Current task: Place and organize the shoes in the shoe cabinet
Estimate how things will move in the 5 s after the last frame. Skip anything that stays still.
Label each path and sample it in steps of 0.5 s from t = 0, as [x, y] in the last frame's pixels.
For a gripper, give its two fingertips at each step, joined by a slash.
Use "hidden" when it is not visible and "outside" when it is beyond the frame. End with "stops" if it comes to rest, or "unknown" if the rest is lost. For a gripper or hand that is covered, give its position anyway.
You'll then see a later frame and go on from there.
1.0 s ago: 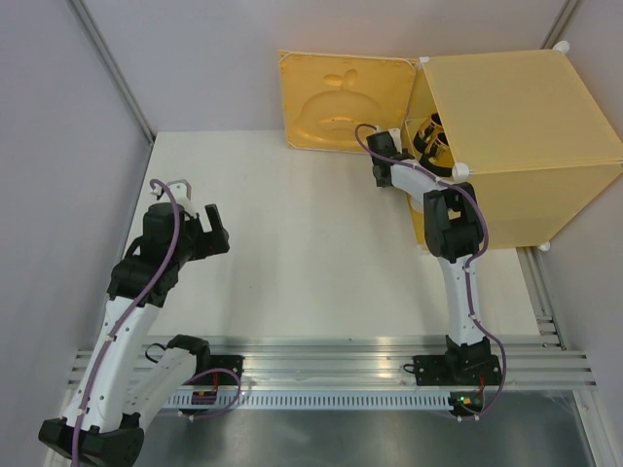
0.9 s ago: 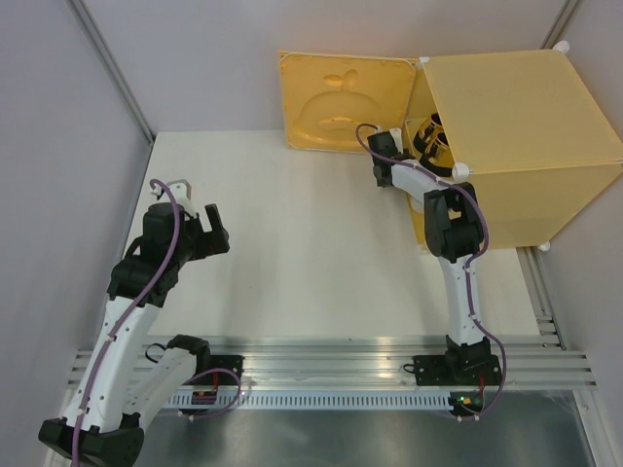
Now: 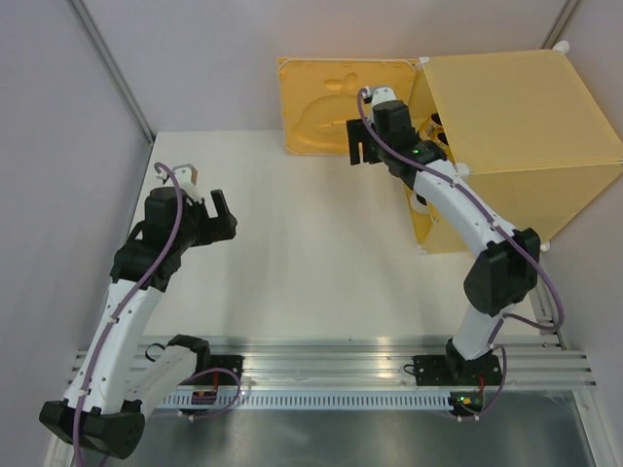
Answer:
yellow cabinet door: [346, 107] [346, 110] [346, 115] [348, 121] [354, 130] [377, 141] [413, 153] [414, 156] [419, 156] stops
robot's left gripper: [200, 226]/[234, 220] [219, 168]/[252, 163] [258, 116]/[286, 119] [265, 98]/[287, 104] [296, 118]/[306, 123] [334, 157]/[346, 169] [334, 167]/[352, 184] [263, 196]/[294, 206] [229, 213]/[265, 220] [221, 216]/[257, 223] [214, 216]/[252, 223]
robot's right gripper: [353, 151]/[380, 145] [407, 132]/[449, 129] [425, 166]/[467, 164] [423, 172]/[464, 168] [419, 175]/[460, 170] [429, 184]/[469, 179] [428, 181]/[468, 175] [382, 184]/[416, 175] [400, 173]/[437, 176] stops

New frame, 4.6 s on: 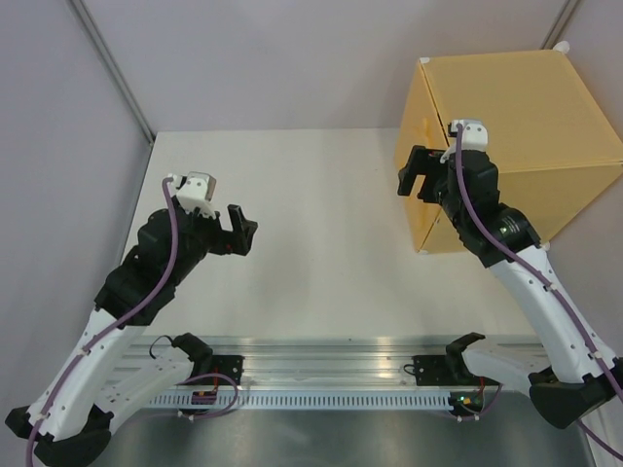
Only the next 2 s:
robot's left gripper: [218, 216]/[255, 223] [214, 216]/[251, 223] [200, 205]/[239, 211] [111, 206]/[158, 201] [54, 232]/[100, 218]
robot's right gripper: [401, 172]/[438, 175] [399, 170]/[436, 171] [409, 163]/[448, 161] [498, 165]/[549, 170] [550, 210]/[601, 224]

